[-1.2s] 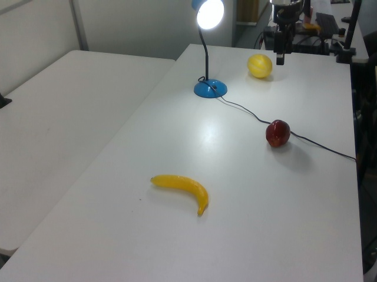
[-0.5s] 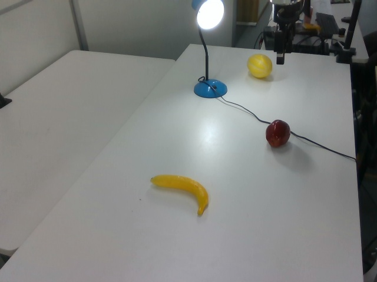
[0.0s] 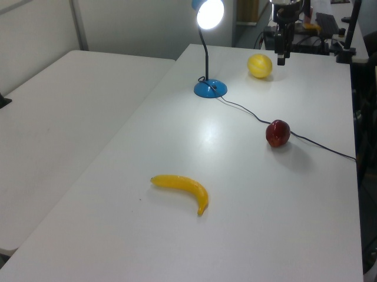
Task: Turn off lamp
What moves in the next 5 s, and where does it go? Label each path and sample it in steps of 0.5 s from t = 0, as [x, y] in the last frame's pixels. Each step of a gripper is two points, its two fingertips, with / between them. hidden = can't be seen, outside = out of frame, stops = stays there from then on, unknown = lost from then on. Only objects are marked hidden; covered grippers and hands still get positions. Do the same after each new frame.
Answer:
gripper: [286, 58]/[281, 65] [276, 60]/[276, 61] [248, 66]/[248, 66] [230, 69]/[230, 69] [220, 74]/[220, 74] [217, 74]/[217, 74] [216, 80]/[215, 80] [214, 81]/[214, 81] [215, 84]/[215, 84] [215, 88]/[215, 88] [217, 91]/[216, 91]

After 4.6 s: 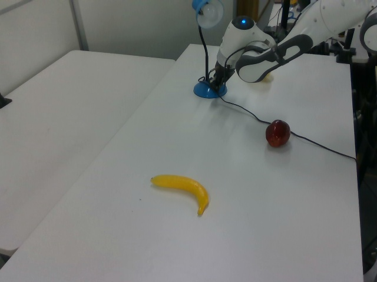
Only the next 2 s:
gripper: [216, 90]/[216, 90] [217, 91]/[216, 91] [224, 79]/[224, 79] [248, 76]/[248, 76] [287, 75]/[283, 82]

